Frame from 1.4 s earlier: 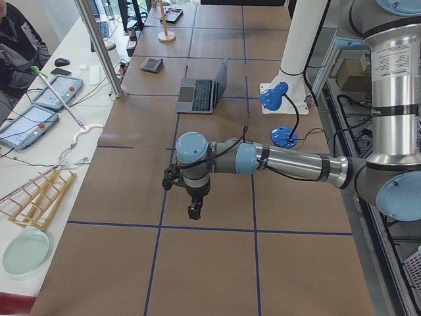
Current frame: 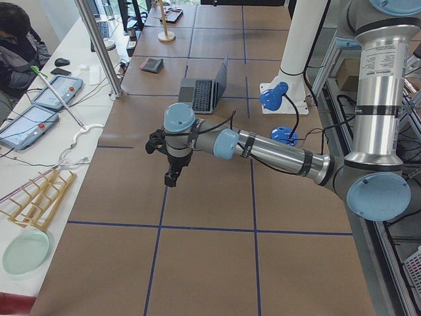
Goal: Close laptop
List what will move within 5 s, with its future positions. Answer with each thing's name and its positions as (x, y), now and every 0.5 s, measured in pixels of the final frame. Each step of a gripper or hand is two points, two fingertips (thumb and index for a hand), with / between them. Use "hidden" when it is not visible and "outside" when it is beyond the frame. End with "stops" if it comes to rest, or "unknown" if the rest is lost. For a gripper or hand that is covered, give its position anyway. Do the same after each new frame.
left gripper: (170, 186)/(171, 185) (184, 170)/(186, 168) (199, 153)/(201, 152) (210, 135)/(211, 134) (219, 117)/(220, 116) (228, 100)/(229, 98) (227, 94)/(229, 92) (224, 90)/(226, 89) (222, 88)/(224, 87) (221, 87)/(222, 86) (219, 87)/(220, 85)
right gripper: outside outside (226, 40)/(228, 40) (230, 46)/(232, 46) (236, 53)/(237, 54) (242, 61)/(243, 62) (240, 63)/(241, 63) (237, 63)/(238, 63) (233, 61)/(234, 62) (229, 60)/(230, 60) (228, 59)/(229, 60)
hand on the right: outside outside outside outside outside outside outside outside outside (76, 22)/(78, 18) (62, 27)/(66, 28)

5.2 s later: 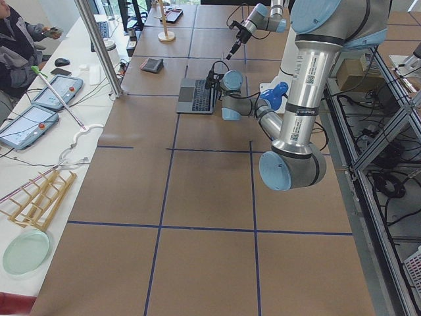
grey laptop: (205, 90) (203, 90) (201, 90) (199, 90) (197, 90) (196, 93) stops
left gripper: (218, 86)/(219, 85) (213, 85)/(214, 84) (208, 85)/(209, 83) (203, 85)/(204, 84) (197, 86)/(198, 85) (192, 94)/(193, 93) (186, 104)/(188, 103) (181, 118)/(182, 117) (175, 133)/(177, 131) (173, 154)/(175, 152) (178, 187)/(179, 186)
right gripper: (227, 59)/(228, 59) (220, 59)/(221, 59) (213, 59)/(215, 59) (207, 60)/(208, 61) (201, 63)/(202, 64) (197, 70)/(199, 71) (195, 73)/(196, 74) (194, 60)/(196, 61) (194, 47)/(196, 47) (194, 38)/(195, 38) outside
hand on the right: (57, 29)/(62, 32) (49, 35)/(55, 37) (41, 42)/(48, 43) (39, 43)/(47, 45) (40, 43)/(48, 45) (42, 43)/(50, 45) (43, 42)/(51, 45) (42, 42)/(51, 44) (42, 42)/(51, 44) (39, 38)/(47, 39) (31, 27)/(35, 23)

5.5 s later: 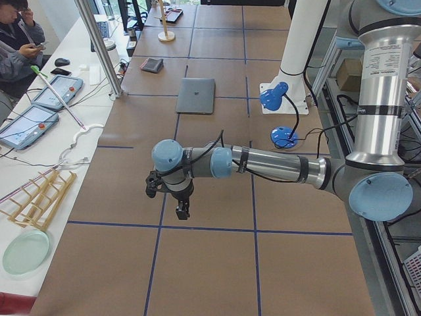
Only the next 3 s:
hand on the left: (36, 44)/(41, 48) (35, 44)/(41, 48) (35, 43)/(42, 48) (35, 43)/(43, 47) (35, 42)/(44, 45) (36, 40)/(44, 43) (64, 28)/(68, 31)
hand on the right: (24, 16)/(24, 9) (27, 20)/(28, 14) (31, 29)/(35, 26) (36, 38)/(42, 38) (39, 42)/(47, 45) (43, 43)/(49, 47) outside

